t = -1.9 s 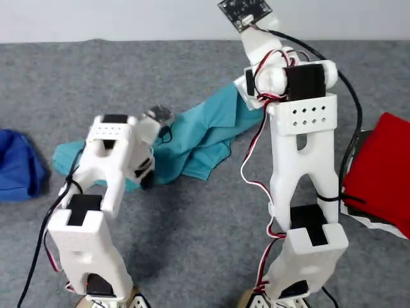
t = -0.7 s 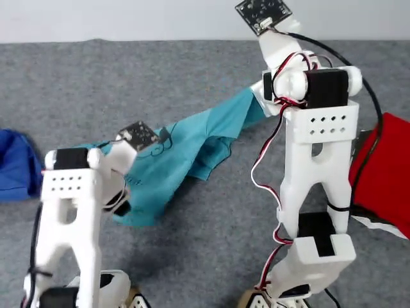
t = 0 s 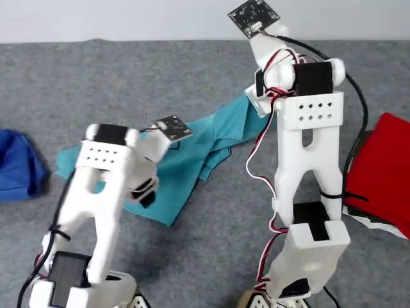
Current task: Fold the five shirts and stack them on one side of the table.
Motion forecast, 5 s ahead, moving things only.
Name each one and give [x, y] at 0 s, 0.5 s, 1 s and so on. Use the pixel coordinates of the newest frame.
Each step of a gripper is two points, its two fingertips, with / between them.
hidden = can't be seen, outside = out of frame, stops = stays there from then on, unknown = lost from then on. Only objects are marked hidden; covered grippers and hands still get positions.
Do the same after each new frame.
teal printed shirt: [163, 159] [160, 160] [160, 160] [161, 155] [174, 134] [178, 118] [194, 131] [208, 144] [208, 165] [204, 169] [196, 162]
left gripper: [148, 206]/[133, 194] [172, 225]/[156, 209] [175, 230]/[162, 215] [161, 200]/[158, 197] [101, 127]/[96, 123] [47, 75]/[39, 71] [9, 74]/[2, 73] [18, 107]/[8, 108] [24, 140]/[12, 135] [45, 135]/[33, 129] [74, 104]/[66, 99]
right gripper: [260, 107]/[265, 104] [257, 107]/[261, 104] [257, 107]/[261, 104] [257, 107]/[261, 104] [281, 68]/[287, 65] [317, 34]/[329, 29] [374, 15]/[391, 7] [385, 32]/[401, 22] [392, 56]/[406, 48] [367, 57]/[379, 51] [320, 43]/[329, 37]

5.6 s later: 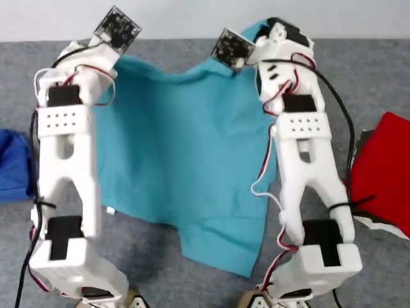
teal printed shirt: [187, 154] [192, 167] [192, 184] [187, 149] [195, 96] [198, 99] [205, 131] [212, 162] [208, 158] [204, 151] [209, 172]
left gripper: [110, 68]/[105, 64] [104, 114]/[100, 110] [104, 142]/[99, 140] [76, 77]/[69, 73] [34, 45]/[24, 35] [48, 77]/[39, 64] [72, 105]/[64, 96] [96, 134]/[90, 128] [107, 117]/[102, 113] [110, 106]/[105, 102] [113, 147]/[109, 144]
right gripper: [264, 27]/[270, 21] [266, 69]/[271, 65] [265, 122]/[270, 118] [299, 40]/[306, 35] [333, 3]/[346, 0] outside outside [301, 42]/[307, 37] [291, 28]/[297, 22] [280, 40]/[286, 34] [281, 100]/[286, 96]

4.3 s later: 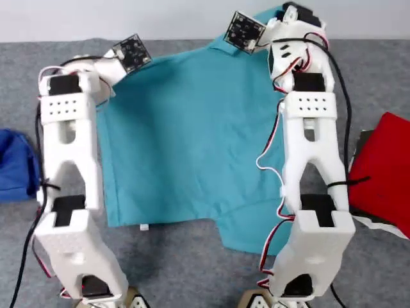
teal printed shirt: [201, 141] [208, 167] [211, 180] [209, 185] [208, 186] stops
left gripper: [109, 89]/[104, 85] [111, 132]/[107, 129] [116, 169]/[111, 167] [116, 188]/[111, 185] [117, 195]/[112, 192] [117, 201]/[112, 199] [119, 208]/[110, 201] [120, 199]/[104, 188] [128, 178]/[111, 167] [186, 172]/[170, 157] [251, 222]/[247, 201]
right gripper: [280, 13]/[287, 6] [279, 80]/[284, 76] [284, 130]/[289, 126] [286, 168]/[291, 165] [287, 188]/[291, 185] [287, 208]/[292, 205] [287, 220]/[293, 216] [286, 216]/[298, 209] [286, 203]/[302, 194] [320, 180]/[341, 173] outside

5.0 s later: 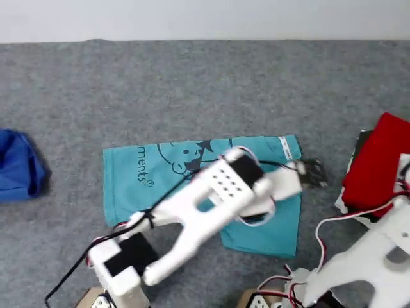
teal printed shirt: [208, 188] [208, 188] [208, 188] [207, 186] [202, 182] [199, 179] stops
left gripper: [251, 222]/[247, 201] [258, 248]/[255, 226] [252, 255]/[251, 238] [254, 238]/[253, 233] [251, 209]/[248, 204] [243, 187]/[239, 182] [226, 174]/[217, 169] [197, 166]/[179, 160] [152, 169]/[130, 164] [133, 176]/[107, 172] [129, 186]/[102, 181]

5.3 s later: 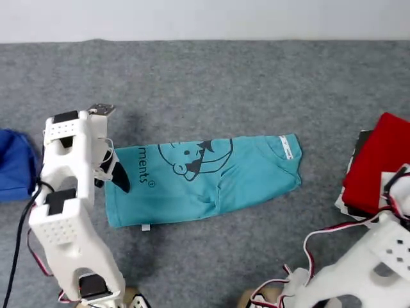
teal printed shirt: [198, 178] [189, 176] [181, 173] [168, 172] [168, 171] [191, 171] [197, 173] stops
left gripper: [127, 191]/[99, 186] [114, 182]/[98, 178] [101, 172]/[96, 171] [95, 158]/[90, 157] [119, 148]/[113, 146] [199, 142]/[194, 140] [230, 148]/[225, 145] [210, 140]/[191, 134] [133, 156]/[111, 154] [50, 196]/[29, 200] [43, 210]/[22, 217]
right gripper: [388, 199]/[407, 209] [388, 199]/[407, 209] [388, 199]/[407, 209] [388, 199]/[407, 209] [388, 199]/[407, 209] [388, 199]/[407, 209] [388, 199]/[407, 209] [378, 198]/[398, 207] [317, 183]/[337, 184] [232, 169]/[250, 160] [187, 181]/[203, 170]

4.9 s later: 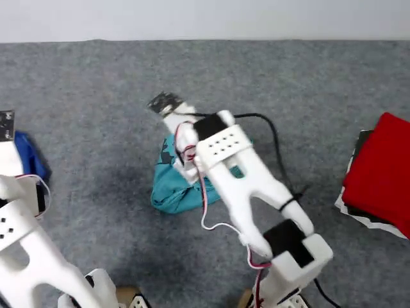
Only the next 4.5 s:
right gripper: [188, 181]/[205, 169] [182, 183]/[195, 173] [192, 186]/[201, 179] [202, 189]/[206, 185] [208, 182]/[212, 177] [199, 171]/[202, 167] [167, 157]/[170, 152] [149, 150]/[156, 143] [163, 160]/[176, 149] [147, 205]/[157, 191]

